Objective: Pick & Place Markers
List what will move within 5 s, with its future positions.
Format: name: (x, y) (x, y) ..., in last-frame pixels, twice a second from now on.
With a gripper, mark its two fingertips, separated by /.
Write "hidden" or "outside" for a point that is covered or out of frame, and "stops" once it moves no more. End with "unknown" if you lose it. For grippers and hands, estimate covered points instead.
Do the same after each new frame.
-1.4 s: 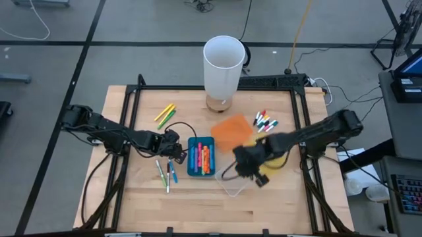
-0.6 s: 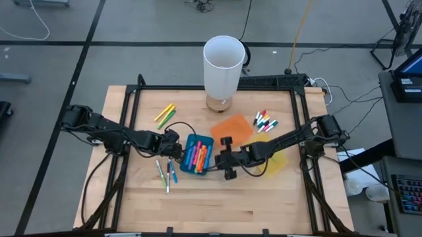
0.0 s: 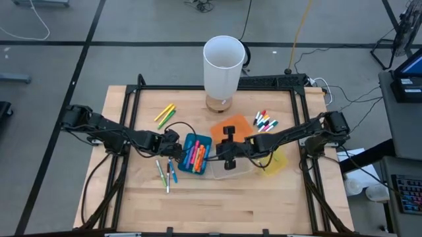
yellow plastic box: (266, 155) (267, 155) (267, 155) (267, 155) (267, 155) (268, 153) (269, 144) (268, 137) (268, 138) (268, 140) (268, 141)
navy and white pen: hidden hidden hidden (256, 161) (256, 161) (257, 159) (260, 151) (260, 144) hidden hidden hidden
short marker with black cap: (256, 118) (256, 118) (256, 118) (256, 118) (256, 118) (256, 118) (255, 118) (248, 114) stops
robot's right gripper: (217, 144)/(217, 144) (222, 143)/(222, 143) (214, 149)/(214, 149) (242, 134)/(242, 134) (254, 148)/(254, 148) (262, 134)/(262, 134) (272, 125)/(272, 125) (259, 121)/(259, 121) (250, 133)/(250, 133) (256, 138)/(256, 138) (275, 151)/(275, 151)

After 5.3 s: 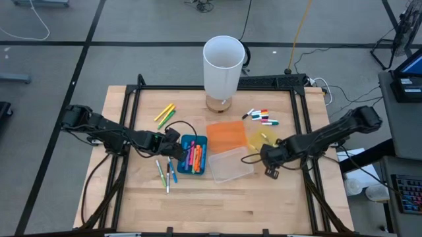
yellow plastic box: (268, 144) (265, 149) (263, 153) stops
light green and white pen: (162, 173) (162, 173) (162, 173) (162, 173) (162, 173) (162, 173) hidden hidden (172, 156) (189, 142) (200, 141)
green and white pen: (270, 143) hidden hidden (272, 157) stops
navy and white pen: (258, 151) (255, 155) (252, 158) (255, 157) (255, 157) (255, 157) stops
robot's left gripper: (180, 145)/(181, 146) (180, 145)/(181, 146) (182, 145)/(182, 145) (176, 164)/(177, 166) (152, 180)/(159, 180) (155, 175)/(162, 173) (153, 176)/(159, 175) (153, 174)/(155, 173) (173, 155)/(174, 155) (196, 140)/(197, 141) (204, 140)/(205, 141)
robot's right gripper: (270, 162)/(270, 162) (252, 164)/(252, 164) (253, 159)/(253, 159) (249, 140)/(249, 140) (243, 131)/(244, 127) (243, 133)/(244, 126) (243, 133)/(244, 126) (244, 134)/(245, 128) (243, 134)/(244, 128) (226, 145)/(226, 138) (215, 144)/(214, 137)

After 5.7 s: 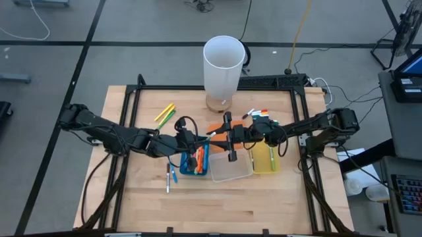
light green and white pen: (205, 140) (205, 141) (209, 143) (228, 148) (247, 153) (262, 157) stops
robot's left gripper: (208, 139)/(209, 140) (208, 138)/(209, 140) (207, 142)/(208, 146) (189, 140)/(192, 144) (185, 140)/(187, 144) (178, 149)/(181, 153) (163, 174)/(171, 179) (160, 183)/(169, 185) (163, 186)/(168, 187) (159, 185)/(159, 185) (170, 171)/(170, 171)
robot's right gripper: (208, 141)/(207, 135) (204, 142)/(203, 136) (206, 135)/(206, 134) (247, 141)/(247, 140) (258, 150)/(259, 145) (251, 144)/(252, 132) (253, 140)/(253, 128) (253, 143)/(253, 130) stops

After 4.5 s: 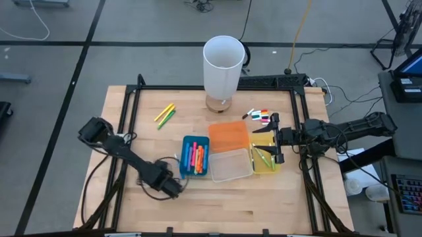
black and white pen: hidden (171, 182) hidden hidden hidden (182, 187) (182, 187) (182, 188) (182, 189) hidden hidden
robot's left gripper: (159, 185)/(159, 185) (170, 171)/(170, 171) (195, 196)/(197, 198) (182, 194)/(184, 194) (181, 194)/(181, 194) (180, 186)/(185, 188) (173, 184)/(183, 186) (173, 184)/(181, 186) (178, 188)/(182, 188) (174, 187)/(176, 187) (184, 168)/(185, 169)

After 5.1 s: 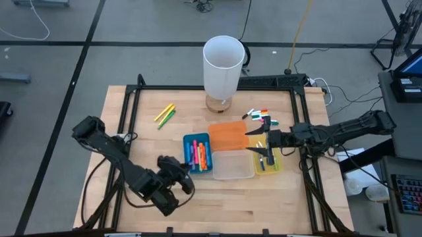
black and white pen: hidden hidden hidden (233, 147) (236, 144) (253, 152) (262, 154) (258, 157) stops
light blue and white pen: (187, 167) (187, 167) (187, 167) (187, 167) (187, 167) hidden (186, 167) (183, 167) (182, 167) (177, 164) (169, 161)
robot's left gripper: (190, 163)/(191, 164) (215, 150)/(216, 151) (226, 149)/(227, 150) (229, 148)/(229, 149) (223, 148)/(224, 152) (201, 152)/(203, 155) (192, 161)/(194, 163) (189, 176)/(191, 179) (189, 174)/(191, 178) (173, 174)/(175, 176) (158, 165)/(161, 167)
robot's right gripper: (246, 147)/(245, 135) (232, 160)/(230, 147) (230, 154)/(228, 142) (226, 150)/(225, 145) (231, 140)/(231, 138) (253, 153)/(253, 152) (260, 155)/(260, 152) (253, 165)/(251, 155) stops

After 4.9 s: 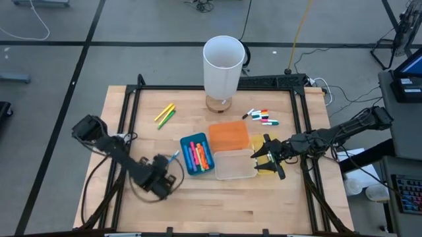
light blue and white pen: (169, 161) hidden (160, 153) (161, 154) (167, 145) (183, 151) (200, 161) (209, 163) (212, 158) (232, 156) (258, 154)
robot's left gripper: (162, 169)/(163, 169) (158, 153)/(166, 160) (154, 151)/(161, 157) (159, 155)/(161, 156) (167, 145)/(168, 146) (190, 146)/(190, 147) (208, 166)/(208, 168) (208, 167)/(208, 169) (208, 165)/(208, 170) (204, 163)/(204, 168) (204, 159)/(205, 164)
robot's right gripper: (254, 167)/(251, 158) (254, 167)/(251, 158) (256, 170)/(252, 161) (256, 170)/(252, 161) (256, 170)/(252, 161) (242, 165)/(240, 155) (227, 163)/(226, 152) (206, 173)/(204, 162) (204, 167)/(204, 166) (239, 160)/(239, 159) (258, 153)/(258, 152)

